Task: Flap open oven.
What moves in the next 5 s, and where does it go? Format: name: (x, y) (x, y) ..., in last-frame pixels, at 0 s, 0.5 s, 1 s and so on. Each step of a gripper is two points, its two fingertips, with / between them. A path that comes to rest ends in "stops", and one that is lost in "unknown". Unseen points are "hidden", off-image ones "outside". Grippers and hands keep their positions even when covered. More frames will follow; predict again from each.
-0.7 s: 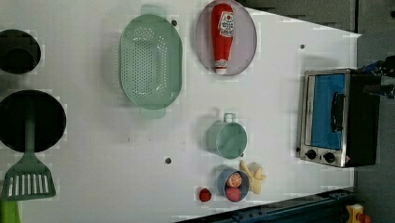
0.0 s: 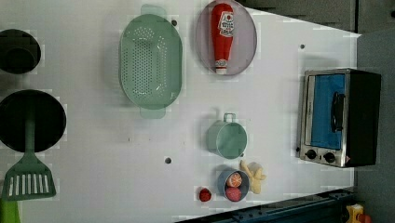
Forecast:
blue oven door with black handle: (328, 111) (328, 111) (328, 111) (328, 111) (328, 111) (328, 111) (328, 111) (327, 111) (323, 111) (311, 111) (296, 109)
robot gripper: outside (385, 154)/(383, 147) (385, 144)/(383, 139) (384, 131)/(382, 127) (374, 121)/(372, 119) (350, 118)/(349, 115) (341, 114)/(340, 111) (336, 116)/(336, 112) (326, 116)/(325, 112) (305, 115)/(305, 111) (281, 116)/(281, 113)

